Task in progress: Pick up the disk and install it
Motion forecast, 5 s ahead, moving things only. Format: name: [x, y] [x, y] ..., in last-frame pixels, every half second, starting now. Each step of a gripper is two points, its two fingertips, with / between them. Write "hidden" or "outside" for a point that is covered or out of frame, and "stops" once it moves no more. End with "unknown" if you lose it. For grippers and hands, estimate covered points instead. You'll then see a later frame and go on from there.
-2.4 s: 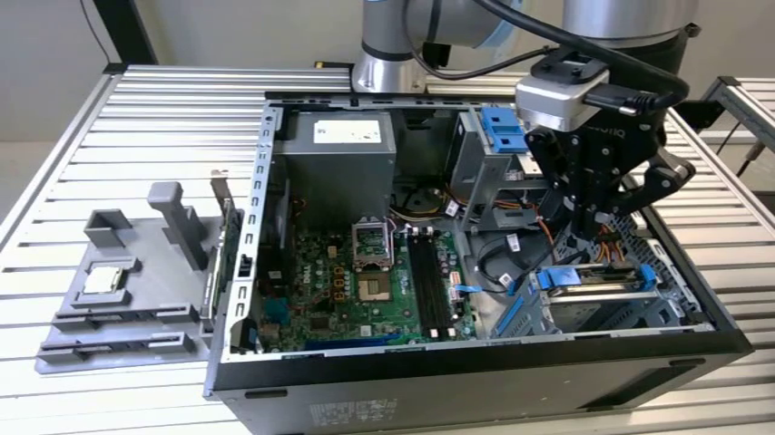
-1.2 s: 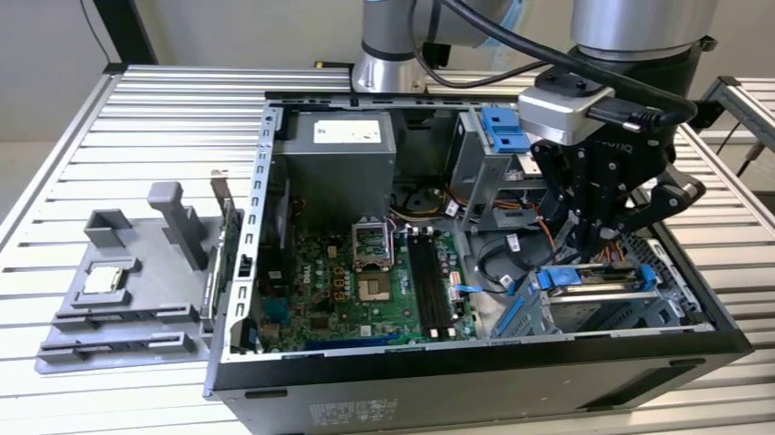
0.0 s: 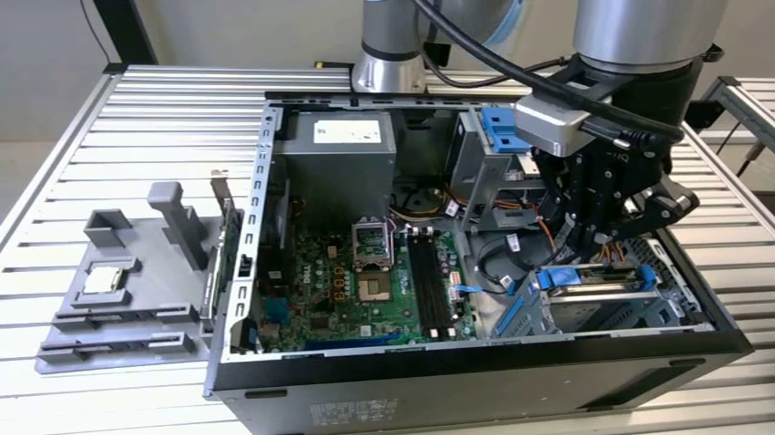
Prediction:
gripper: [587, 251]/[587, 251] [587, 255]/[587, 255] [586, 258]/[586, 258] [587, 258]/[587, 258] [587, 257]/[587, 257] [588, 259]/[588, 259] [586, 259]/[586, 259] [583, 254]/[583, 254] [587, 259]/[587, 259] [596, 265]/[596, 265] [600, 270]/[600, 270]

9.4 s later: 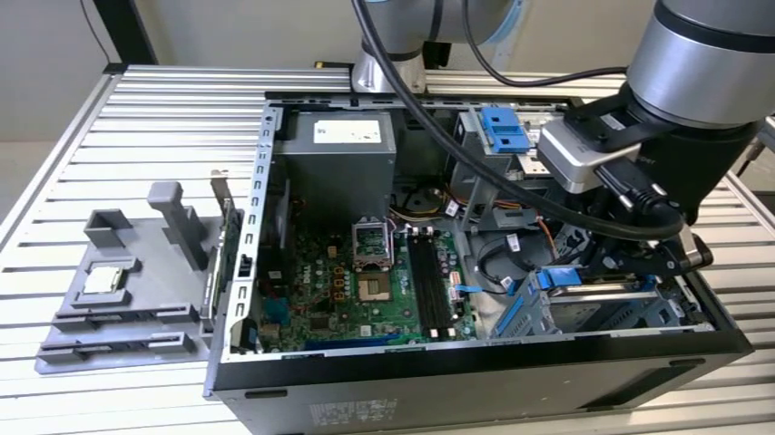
gripper: [596, 267]/[596, 267] [596, 268]/[596, 268] [596, 269]/[596, 269] [596, 271]/[596, 271] [596, 272]/[596, 272] [595, 274]/[595, 274] [594, 276]/[594, 276] [594, 277]/[594, 277] [581, 252]/[614, 296] [576, 228]/[634, 304] [587, 213]/[650, 291]

